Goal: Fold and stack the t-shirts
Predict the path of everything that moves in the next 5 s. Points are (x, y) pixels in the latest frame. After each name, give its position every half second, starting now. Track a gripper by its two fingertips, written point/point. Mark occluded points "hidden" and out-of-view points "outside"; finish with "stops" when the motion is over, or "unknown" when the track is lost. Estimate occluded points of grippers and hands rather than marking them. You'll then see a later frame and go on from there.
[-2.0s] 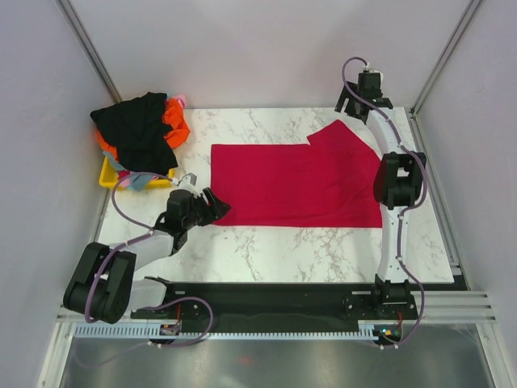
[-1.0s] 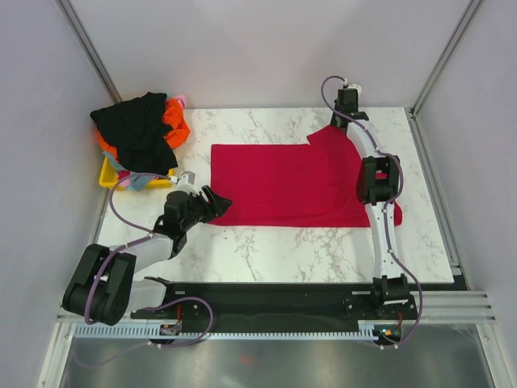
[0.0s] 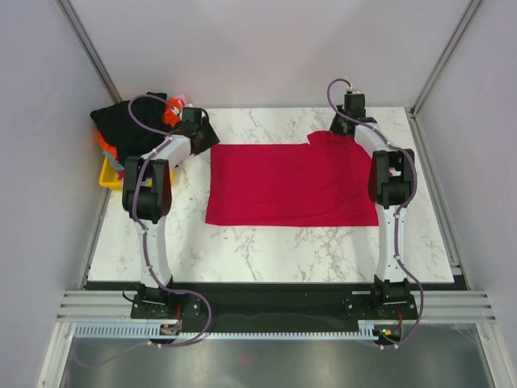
red t-shirt: (302, 182) (302, 182) (302, 182) (304, 179) (303, 186) (303, 196) stops
robot's left gripper: (206, 149)/(218, 142) (210, 148)/(220, 142) (218, 146)/(218, 146) (216, 141)/(216, 141) (211, 158)/(211, 158) (209, 167)/(209, 167) (208, 188)/(213, 185) (195, 190)/(205, 184) (205, 207)/(213, 203) stops
robot's right gripper: (333, 129)/(333, 129) (333, 133)/(333, 133) (336, 133)/(336, 133) (344, 114)/(344, 114) (359, 141)/(359, 141) (374, 161)/(374, 161) (380, 189)/(387, 194) (369, 188)/(384, 200) (342, 176)/(355, 182) (335, 182)/(345, 185) (340, 183)/(340, 183)

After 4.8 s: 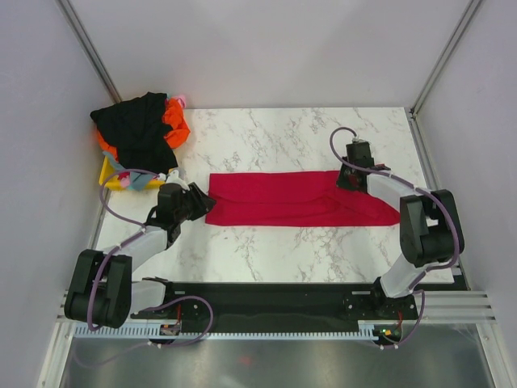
red t-shirt: (303, 198) (303, 198) (303, 198) (298, 195) (287, 188) (278, 191) stops
robot's left gripper: (207, 204)/(215, 201) (207, 204)/(215, 201) (218, 199)/(226, 197) (244, 181)/(253, 179) (247, 211)/(255, 209) (265, 237)/(274, 234) (265, 217)/(276, 216) (231, 259)/(242, 258) (237, 262)/(247, 260) (239, 268)/(248, 267) (245, 267)/(253, 265)
robot's right gripper: (339, 184)/(341, 184) (334, 202)/(337, 203) (335, 191)/(354, 196) (349, 199)/(365, 206) (326, 144)/(341, 151) (276, 129)/(292, 135) (273, 123)/(289, 130) (297, 195)/(317, 199) (303, 261)/(318, 262) (307, 263)/(307, 263) (305, 261)/(305, 261)

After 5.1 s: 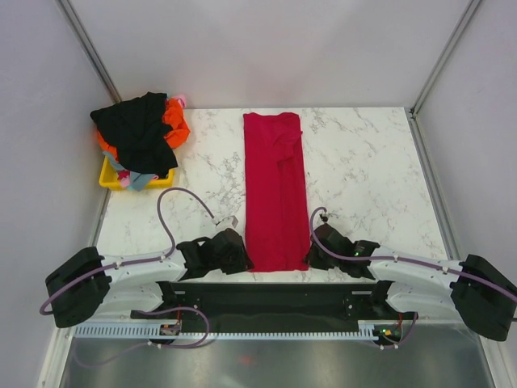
red t-shirt: (276, 192) (277, 191) (276, 173) (276, 167) stops
robot's left gripper: (248, 266)/(253, 265) (255, 253)/(255, 253) (251, 211)/(251, 211) (253, 179)/(253, 179) (250, 171)/(250, 171) (237, 157)/(248, 153) (247, 176)/(253, 174) (254, 184)/(260, 182) (251, 143)/(260, 140) (235, 175)/(245, 171) (230, 212)/(239, 209)
robot's right gripper: (305, 261)/(305, 261) (310, 258)/(310, 258) (308, 203)/(308, 203) (308, 183)/(308, 183) (305, 171)/(305, 171) (302, 141)/(321, 146) (298, 184)/(305, 185) (292, 182)/(299, 183) (287, 128)/(301, 130) (302, 174)/(321, 177) (303, 208)/(318, 212)

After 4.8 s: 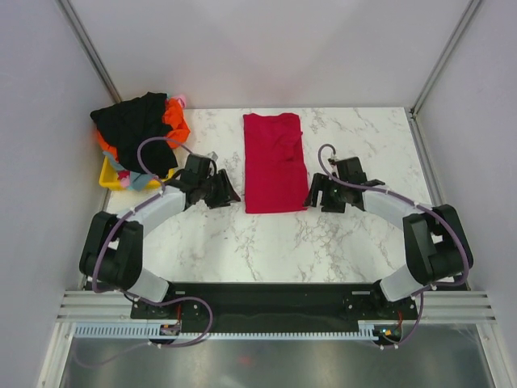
red t-shirt: (275, 164) (275, 164) (275, 163) (275, 163) (275, 164) (276, 185) (277, 190) (277, 189) (272, 180) stops
robot's left gripper: (230, 203)/(239, 199) (231, 213)/(239, 209) (239, 213)/(248, 209) (245, 212)/(253, 208) (249, 208)/(249, 208) (253, 222)/(253, 222) (249, 213)/(249, 213) (246, 189)/(246, 189) (241, 156)/(241, 156) (235, 136)/(243, 129) (228, 162)/(237, 156)
robot's right gripper: (304, 205)/(321, 209) (300, 204)/(308, 207) (301, 205)/(302, 205) (300, 204)/(301, 204) (299, 204)/(300, 204) (309, 229)/(309, 229) (317, 211)/(317, 211) (312, 189)/(312, 189) (300, 158)/(300, 158) (301, 133)/(317, 141) (292, 168)/(309, 174)

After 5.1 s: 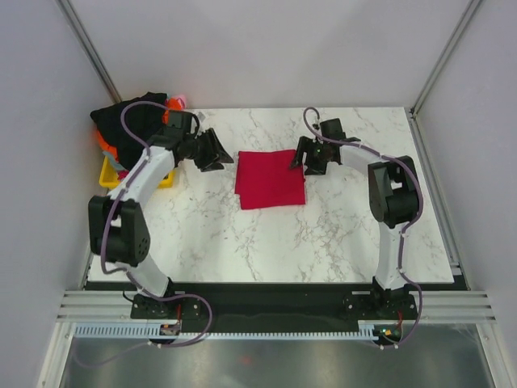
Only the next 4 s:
red t-shirt: (271, 179) (316, 156) (360, 133) (381, 127) (388, 127) (388, 127) (388, 127) (386, 129) (389, 133)
robot's left gripper: (224, 166)/(232, 161) (206, 206)/(216, 203) (200, 210)/(211, 208) stops
robot's right gripper: (290, 168)/(305, 173) (312, 159)/(312, 159) (385, 127)/(385, 127) (407, 118)/(407, 118) (404, 114)/(428, 113) (395, 73)/(419, 79) (369, 120)/(385, 127) (361, 128)/(378, 133) (364, 134)/(383, 137)

